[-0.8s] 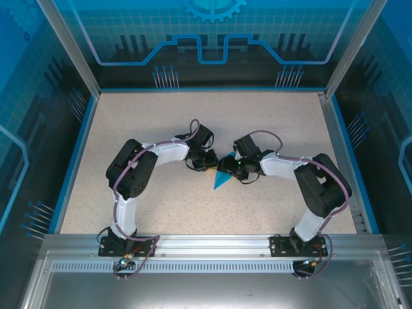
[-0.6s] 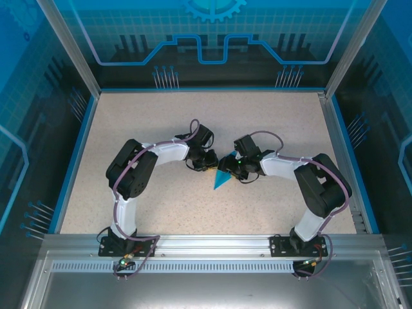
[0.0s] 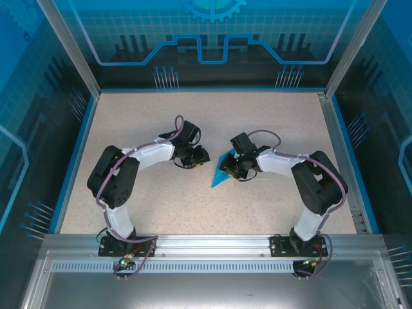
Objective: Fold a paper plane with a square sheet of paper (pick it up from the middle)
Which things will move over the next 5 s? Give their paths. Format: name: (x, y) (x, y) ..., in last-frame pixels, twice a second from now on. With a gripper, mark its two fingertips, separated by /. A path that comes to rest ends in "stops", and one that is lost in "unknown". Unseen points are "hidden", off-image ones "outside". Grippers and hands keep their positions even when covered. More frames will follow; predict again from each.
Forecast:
blue paper plane: (226, 167) (228, 167) (226, 157) (224, 155) (224, 153) (224, 147) (224, 141) stops
robot's left gripper: (201, 164)/(207, 161) (188, 165)/(196, 161) (164, 167)/(182, 157) (158, 166)/(177, 156) (158, 168)/(177, 158) (158, 169)/(177, 159) (158, 169)/(177, 159) (157, 166)/(177, 156) (136, 145)/(158, 135) (119, 157)/(141, 150) (129, 148)/(151, 146)
robot's right gripper: (222, 170)/(227, 173) (225, 171)/(226, 172) (226, 156)/(228, 156) (225, 158)/(229, 157) (226, 158)/(227, 158) (223, 148)/(225, 148) (222, 147)/(226, 146) (218, 135)/(231, 134) (260, 121)/(284, 125) (290, 151)/(313, 158) (277, 144)/(300, 145)

